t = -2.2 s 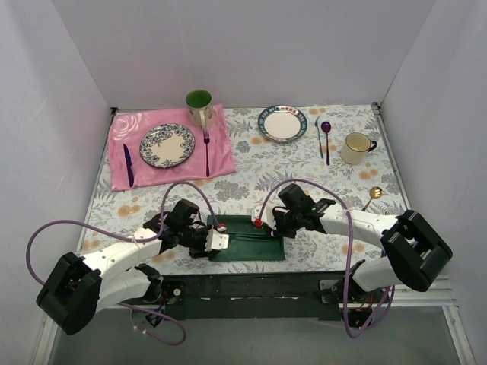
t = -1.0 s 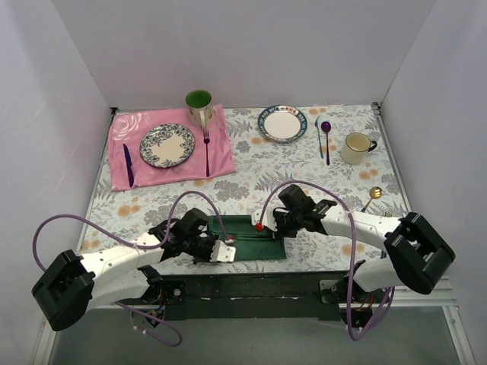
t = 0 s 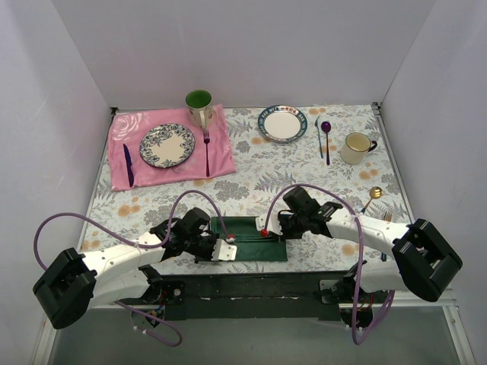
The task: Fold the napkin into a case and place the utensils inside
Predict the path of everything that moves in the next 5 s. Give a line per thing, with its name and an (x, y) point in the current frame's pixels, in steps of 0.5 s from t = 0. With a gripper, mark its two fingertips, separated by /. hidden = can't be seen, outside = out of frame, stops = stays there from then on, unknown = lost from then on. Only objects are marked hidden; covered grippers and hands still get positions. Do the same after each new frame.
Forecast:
robot's left gripper: (221, 255)/(221, 259) (235, 245)/(234, 256) (242, 253)/(241, 262) (243, 252)/(242, 253) (242, 248)/(241, 260) (257, 252)/(256, 265) (268, 257)/(266, 268) (272, 256)/(271, 262) (268, 252)/(268, 254) (263, 251)/(264, 255) (249, 237)/(252, 252)

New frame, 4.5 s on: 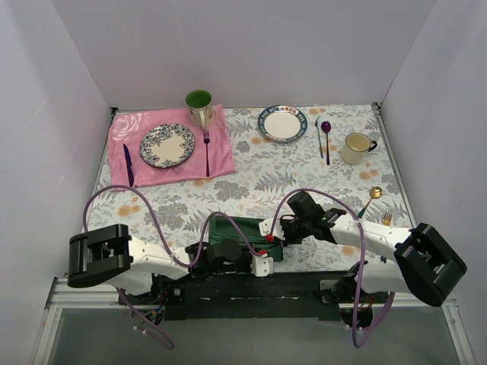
robot's left gripper: (263, 251)/(264, 255) (249, 237)/(252, 252) (229, 208)/(236, 220) (242, 226)/(245, 227) (239, 229)/(243, 226) (238, 229)/(242, 226) (238, 229)/(242, 226) (238, 229)/(242, 226) (238, 229)/(242, 225) (247, 221)/(252, 218) (239, 225)/(244, 219)
robot's right gripper: (276, 240)/(276, 240) (276, 240)/(276, 240) (278, 238)/(278, 238) (278, 235)/(278, 235) (278, 232)/(278, 232) (273, 232)/(272, 211) (256, 208)/(260, 202) (258, 219)/(261, 220) (261, 223)/(264, 225) stops

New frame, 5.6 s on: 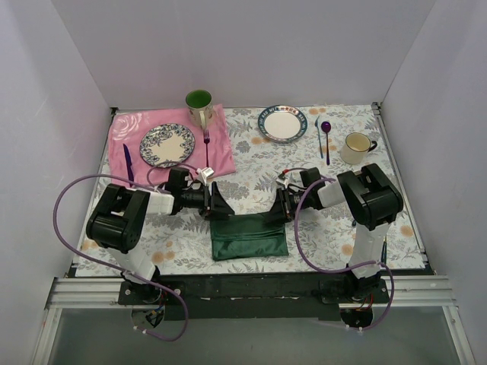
dark green napkin: (249, 236) (247, 226) stops
robot's left gripper: (229, 217)/(234, 212) (228, 205)/(234, 209) (239, 239)/(240, 256) (241, 240)/(241, 245) (231, 234)/(231, 251) (224, 240)/(224, 245) (225, 244)/(225, 245) (227, 229)/(227, 235) (216, 233)/(215, 254) (226, 231)/(225, 248) (225, 241)/(225, 243)
robot's right gripper: (264, 221)/(266, 222) (262, 208)/(264, 208) (268, 219)/(270, 219) stops

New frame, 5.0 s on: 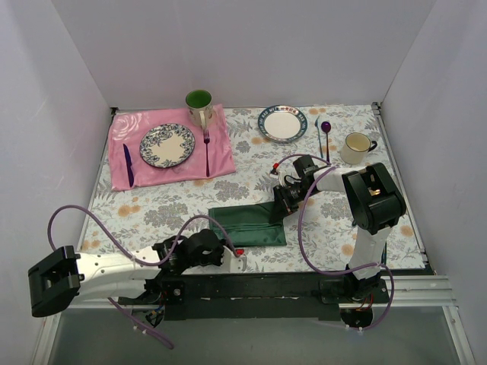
dark green napkin: (247, 225) (248, 223) (248, 221) (247, 216) (247, 213) (247, 213) (247, 214) (246, 216) stops
robot's left gripper: (225, 241)/(225, 243) (226, 227)/(226, 229) (226, 218)/(226, 219) (222, 218)/(222, 219) stops
robot's right gripper: (270, 221)/(270, 221) (270, 221)/(270, 221) (270, 221)/(270, 221) (269, 220)/(271, 220) (272, 201)/(277, 199) (269, 195)/(275, 187) (266, 207)/(270, 199) (266, 214)/(269, 208) (267, 207)/(269, 200) (270, 218)/(272, 212) (271, 218)/(271, 218)

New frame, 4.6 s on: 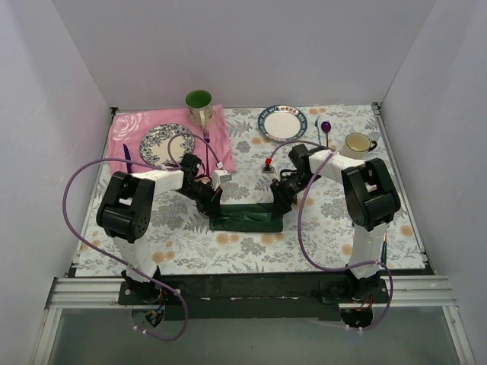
robot's left gripper: (221, 218)/(222, 219) (217, 211)/(221, 216) (233, 207)/(234, 225) (259, 223)/(257, 237) (264, 231)/(263, 234) (265, 215)/(265, 217) (259, 218)/(259, 219) (259, 217)/(259, 218) (258, 215)/(258, 216) (253, 204)/(257, 212) (258, 201)/(260, 214)

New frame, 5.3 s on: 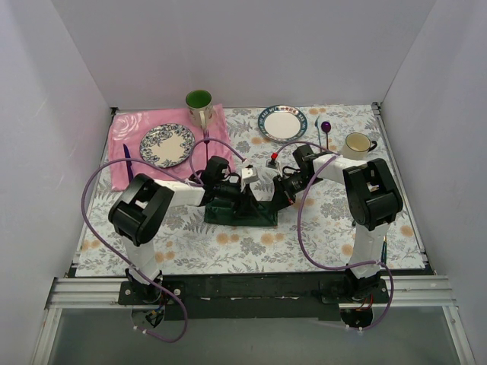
robot's left gripper: (259, 206)/(260, 215) (264, 210)/(264, 212) (262, 214)/(262, 215) (258, 216)/(258, 216) (257, 218)/(258, 218) (257, 218)/(257, 218) (257, 219)/(257, 219) (256, 220)/(257, 220) (255, 219)/(255, 219) (253, 218)/(254, 218) (255, 212)/(256, 212)
robot's right gripper: (268, 211)/(268, 211) (268, 211)/(268, 211) (268, 209)/(270, 206) (272, 201)/(274, 198) (263, 203)/(263, 203) (258, 206)/(260, 203) (259, 212)/(261, 208) (261, 211)/(261, 211) (262, 206)/(262, 206) (265, 209)/(265, 209) (265, 209)/(265, 209)

